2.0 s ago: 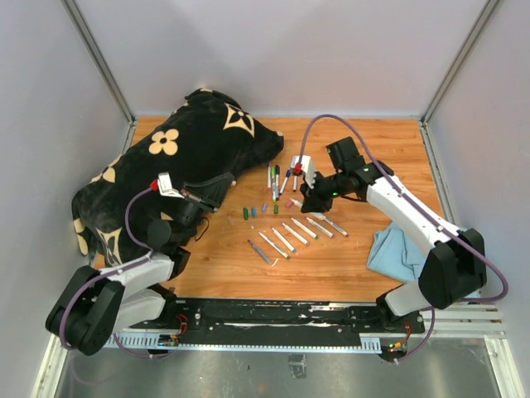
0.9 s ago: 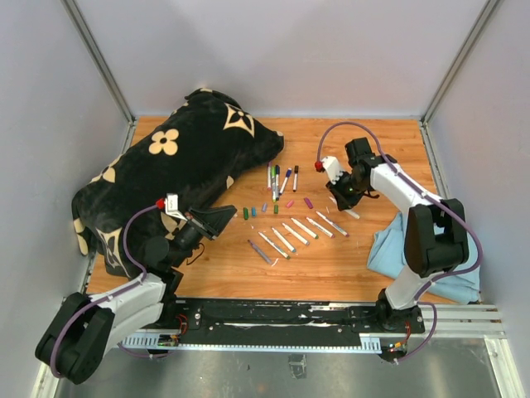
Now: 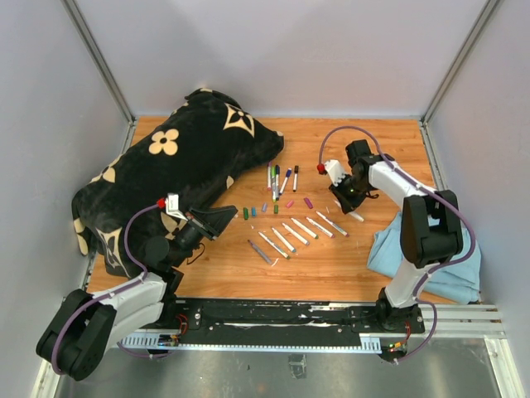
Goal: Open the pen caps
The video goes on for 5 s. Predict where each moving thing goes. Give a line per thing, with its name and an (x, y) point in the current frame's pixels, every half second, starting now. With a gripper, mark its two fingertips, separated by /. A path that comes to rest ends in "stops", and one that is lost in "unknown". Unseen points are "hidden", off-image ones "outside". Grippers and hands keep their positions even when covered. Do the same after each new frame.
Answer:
peach pen cap: (236, 216) (237, 216) (238, 218) (242, 220) (250, 220) (266, 220) (287, 216) hidden hidden hidden hidden
robot's left gripper: (235, 207)/(235, 207) (236, 208)/(236, 208) (238, 209)/(238, 210) (240, 210)/(240, 211) (249, 213)/(249, 213) (266, 212)/(266, 213) (287, 208)/(288, 208) (297, 200)/(298, 200) (304, 193)/(305, 193) (314, 187)/(315, 186) (319, 193)/(321, 192)
robot's right gripper: (345, 211)/(346, 209) (344, 213)/(346, 211) (341, 217)/(344, 214) (339, 217)/(345, 211) (337, 209)/(344, 201) (336, 204)/(344, 194) (336, 198)/(345, 188) (339, 195)/(348, 185) (341, 194)/(350, 185) (341, 194)/(351, 185) (344, 191)/(355, 182)

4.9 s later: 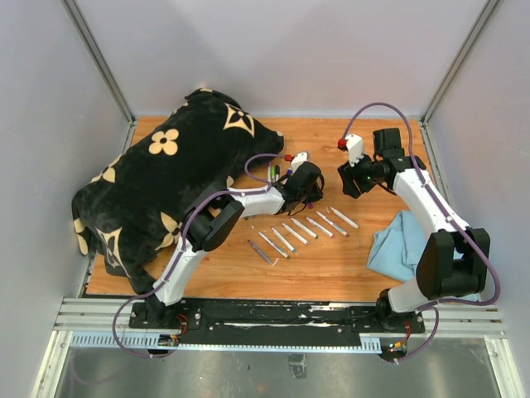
white highlighter with pink cap: (269, 177) (269, 177) (269, 177) hidden hidden hidden (269, 177) (262, 178) (258, 180) (255, 181) (265, 188)
robot's left gripper: (319, 193)/(321, 192) (316, 193)/(322, 191) (313, 184)/(321, 183) (293, 182)/(305, 183) (267, 177)/(282, 182) (263, 172)/(272, 175) (264, 175)/(271, 177) (262, 179)/(265, 180) (249, 183)/(255, 186) (253, 181)/(255, 181) (256, 177)/(257, 177)
robot's right gripper: (344, 191)/(355, 182) (344, 191)/(355, 181) (344, 191)/(354, 182) (343, 192)/(354, 182) (342, 192)/(353, 182) (342, 192)/(352, 182) (342, 192)/(352, 182) (342, 192)/(352, 182) (341, 192)/(351, 182) (341, 192)/(351, 182) (330, 195)/(338, 186)

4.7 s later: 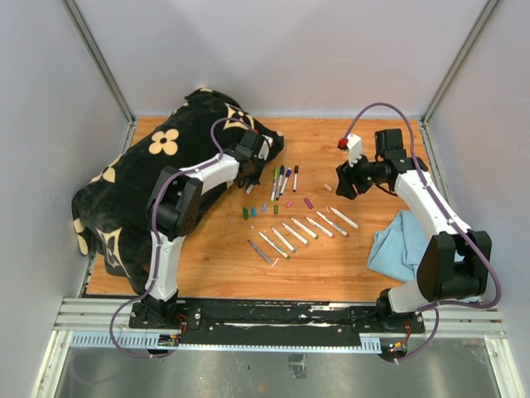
white highlighter with pink cap: (255, 181) (274, 194) (314, 213) (323, 220) (325, 221) (325, 221) (325, 221) (325, 221) (323, 217) (320, 201) (316, 195)
green pen cap: (276, 209) (276, 209) (292, 216) (297, 216) (298, 216) (298, 216) (298, 216) (298, 216) (298, 216) (298, 216) hidden
purple pen cap: (308, 203) (308, 203) hidden (320, 190) hidden hidden hidden hidden hidden (320, 190) hidden
robot's left gripper: (254, 181)/(255, 181) (261, 168)/(262, 169) (279, 186)/(279, 186) (270, 192)/(272, 193) (249, 205)/(261, 210) (243, 209)/(255, 214) (245, 209)/(256, 214) (247, 211)/(259, 216) (258, 218)/(269, 223) (282, 216)/(291, 220) (308, 204)/(317, 208)
robot's right gripper: (337, 192)/(347, 183) (324, 194)/(332, 183) (301, 201)/(309, 188) (322, 192)/(334, 175) (326, 215)/(335, 201) (321, 224)/(327, 214) (322, 223)/(325, 217) (324, 223)/(326, 220) (321, 218)/(322, 216) (318, 199)/(320, 197) (312, 196)/(313, 195)

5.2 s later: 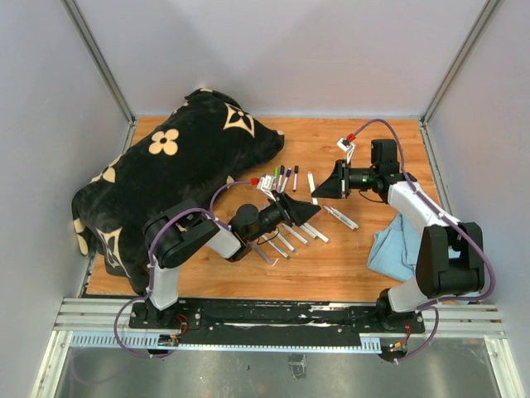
white highlighter with pink cap: (314, 194) (314, 194) (301, 201) (288, 219) hidden hidden hidden hidden hidden hidden hidden
robot's left gripper: (311, 204)/(320, 206) (320, 205)/(321, 206) (305, 214)/(305, 215) (286, 234)/(287, 234) (283, 249)/(284, 250) (286, 259)/(286, 260) stops
robot's right gripper: (312, 194)/(313, 193) (312, 192)/(313, 191) (315, 199)/(319, 191) (319, 228)/(319, 196) (312, 256)/(296, 229) (304, 250)/(290, 238) (300, 247)/(289, 239) (296, 243)/(285, 234) (297, 248)/(286, 239) stops

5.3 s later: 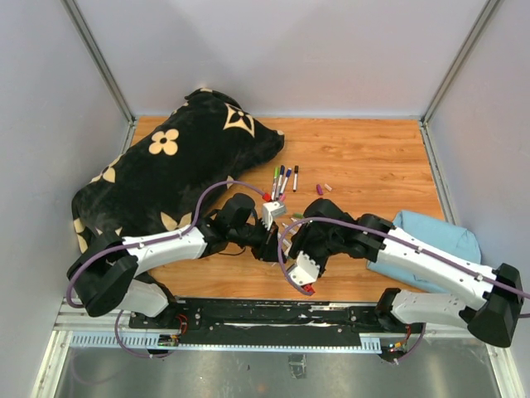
robot's left gripper: (286, 259)/(286, 260) (284, 255)/(284, 256) (285, 255)/(286, 256) (286, 256)/(287, 257) (286, 256)/(287, 257) (286, 256)/(287, 257) (286, 256)/(287, 257) (286, 253)/(287, 254) (288, 251)/(288, 252) (292, 250)/(292, 251) (291, 254)/(292, 255)
robot's right gripper: (303, 250)/(292, 239) (322, 218)/(327, 183) (308, 244)/(303, 227) (302, 252)/(287, 236) (300, 241)/(288, 231) (299, 244)/(288, 234) (299, 246)/(288, 236) (321, 226)/(319, 191) (314, 210)/(314, 209) (307, 248)/(297, 220) (302, 244)/(293, 233)

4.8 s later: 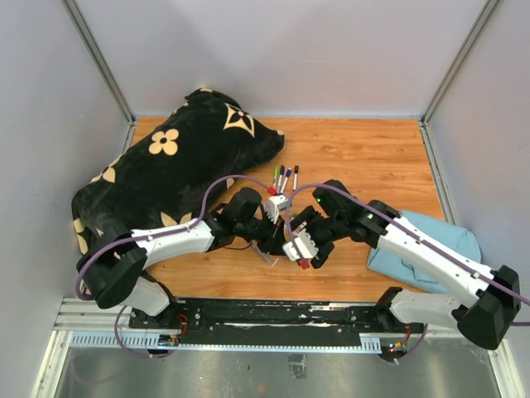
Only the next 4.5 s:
white highlighter with pink cap: hidden hidden hidden (309, 223) (305, 213) (300, 210) (299, 211) (299, 211) (297, 210) (293, 207)
robot's left gripper: (291, 253)/(292, 253) (290, 255)/(290, 255) (279, 246)/(289, 258) (260, 229)/(272, 248) (253, 217)/(264, 232) (254, 215)/(263, 224) (258, 207)/(267, 212) (278, 201)/(285, 201) (289, 202)/(292, 201) (287, 201)/(287, 200)
robot's right gripper: (306, 248)/(292, 225) (300, 240)/(298, 237) (305, 235)/(303, 233) (315, 228)/(314, 224) (307, 218)/(307, 215) (302, 220)/(302, 218) stops

